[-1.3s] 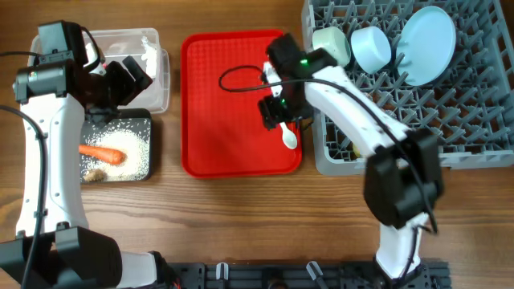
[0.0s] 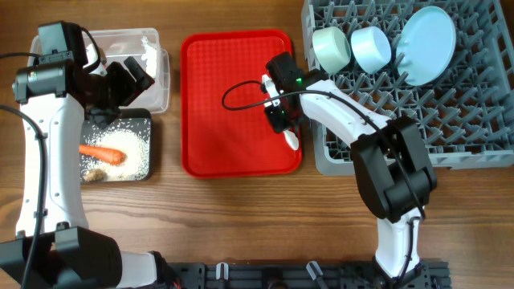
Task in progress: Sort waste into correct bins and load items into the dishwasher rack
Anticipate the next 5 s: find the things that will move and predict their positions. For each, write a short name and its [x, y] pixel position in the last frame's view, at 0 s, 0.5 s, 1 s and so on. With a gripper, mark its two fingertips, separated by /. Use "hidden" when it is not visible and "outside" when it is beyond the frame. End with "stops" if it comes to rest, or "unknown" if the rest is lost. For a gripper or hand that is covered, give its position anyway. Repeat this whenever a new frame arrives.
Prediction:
white plastic spoon: [286, 128] [292, 138] [308, 131] [324, 125] stops
robot's right gripper: [281, 125]/[283, 125] [289, 133]/[290, 133] [339, 79]/[341, 79] [341, 97]/[347, 97] [327, 100]/[348, 99] [349, 100]/[401, 97] [424, 130]/[495, 129] [383, 123]/[439, 118] [362, 149]/[407, 143] stops

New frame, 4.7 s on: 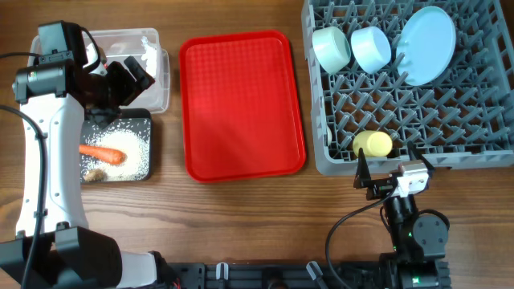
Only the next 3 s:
robot's left gripper: [123, 109]/[154, 81] [117, 97]/[150, 71] [141, 87]/[185, 91] [141, 141]/[183, 146] [144, 149]/[185, 153] stops

